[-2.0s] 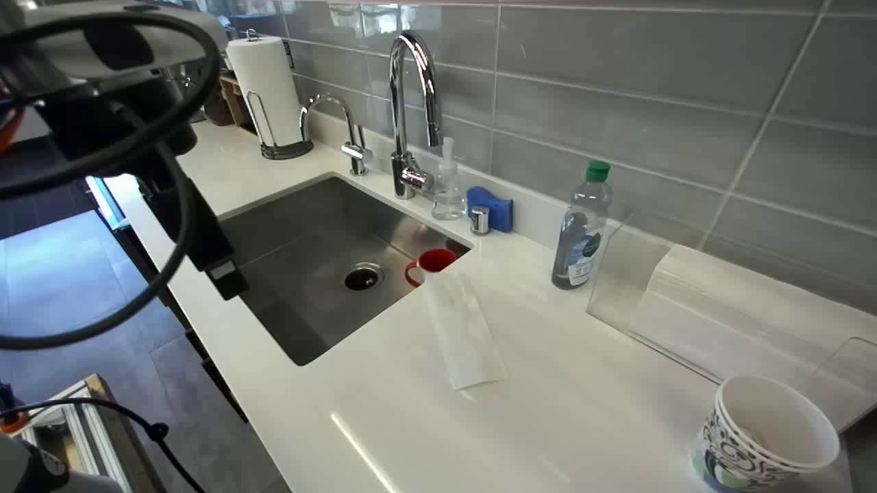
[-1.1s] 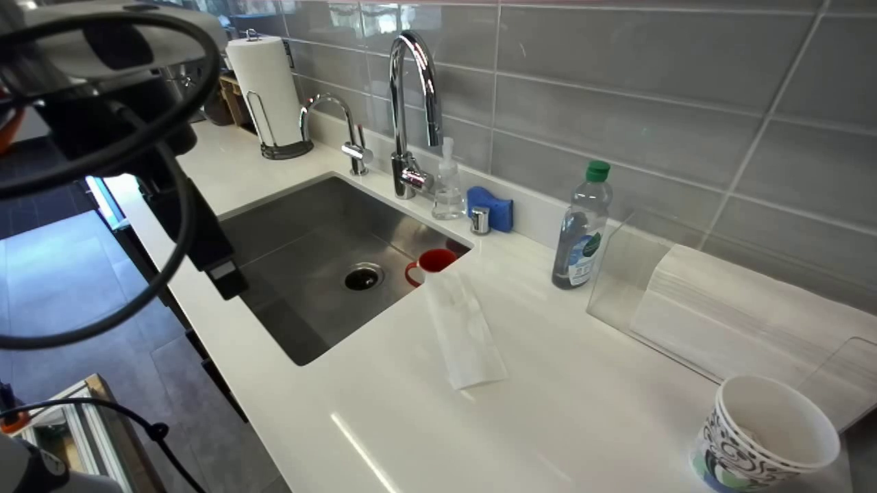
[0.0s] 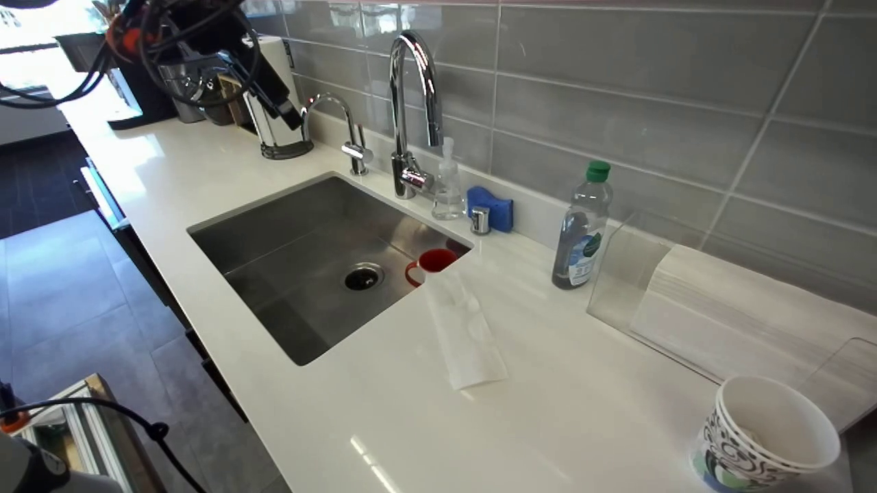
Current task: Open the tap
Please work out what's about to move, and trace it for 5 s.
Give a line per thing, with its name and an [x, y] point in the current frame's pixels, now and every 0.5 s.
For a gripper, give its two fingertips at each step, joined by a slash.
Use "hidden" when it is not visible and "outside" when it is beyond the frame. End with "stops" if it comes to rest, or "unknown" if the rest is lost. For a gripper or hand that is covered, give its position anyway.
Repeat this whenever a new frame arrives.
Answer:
gripper: [298, 124]/[280, 115] [350, 134]/[332, 123] [360, 139]/[342, 127] [361, 140]/[343, 128] [375, 152]/[362, 139] [394, 162]/[387, 150] [407, 162]/[402, 153] [415, 162]/[410, 153] [421, 166]/[416, 158] stops

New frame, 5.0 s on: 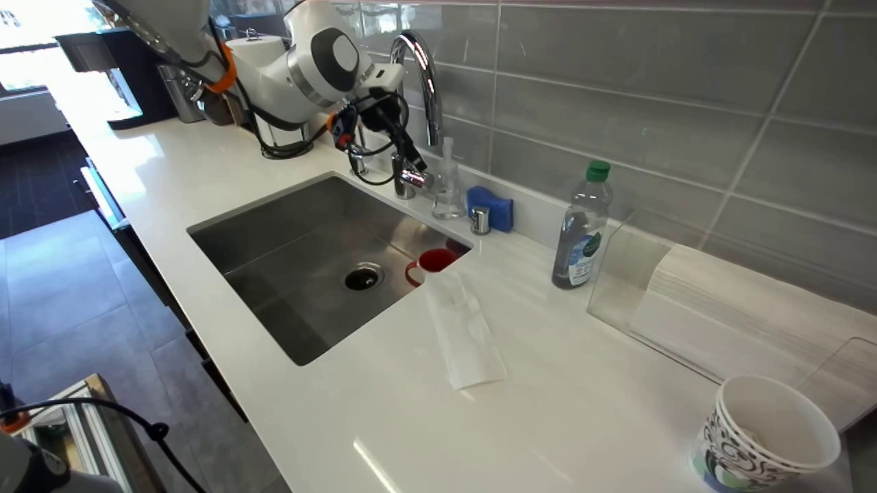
gripper: [423, 168]/[418, 160] [420, 166]/[418, 163] [421, 165]/[419, 162] [421, 165]/[419, 162] [422, 166]/[420, 163] [422, 167]/[421, 164] [423, 168]/[422, 165] [424, 168]/[422, 165] [430, 177]/[427, 171] stops

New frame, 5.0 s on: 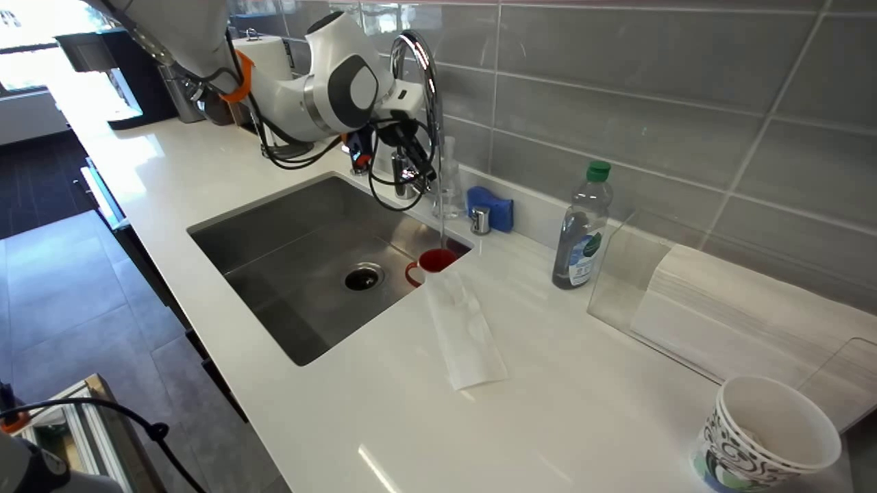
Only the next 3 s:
gripper: [433, 178]/[430, 173] [431, 175]/[427, 171] [416, 162]/[411, 159] [403, 160]/[397, 157] [380, 172]/[370, 163] [346, 170]/[344, 160] [343, 161]/[348, 146]

